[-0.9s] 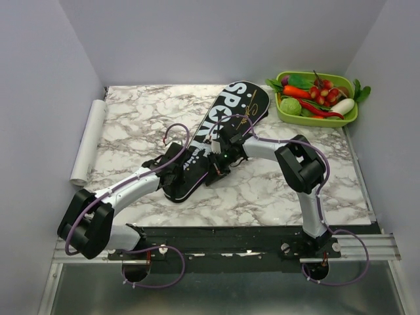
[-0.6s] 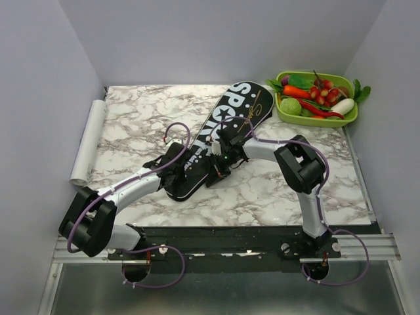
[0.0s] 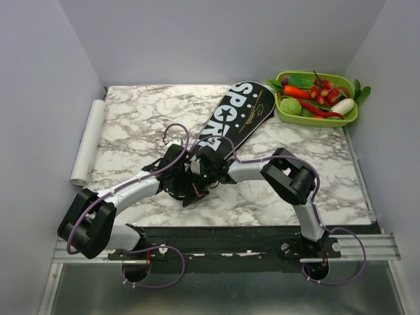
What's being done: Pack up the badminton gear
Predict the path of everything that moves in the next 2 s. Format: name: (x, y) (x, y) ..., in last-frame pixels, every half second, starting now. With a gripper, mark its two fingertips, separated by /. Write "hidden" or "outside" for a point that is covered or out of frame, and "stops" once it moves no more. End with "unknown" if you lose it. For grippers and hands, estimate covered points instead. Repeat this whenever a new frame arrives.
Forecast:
robot's left gripper: (181, 177)/(185, 176) (181, 176)/(185, 176) (185, 178)/(188, 177) (182, 176)/(186, 176) (170, 155)/(192, 156)
robot's right gripper: (183, 206)/(183, 206) (176, 203)/(176, 203) (177, 206)/(182, 210) (195, 182)/(207, 183) (222, 152)/(243, 149)

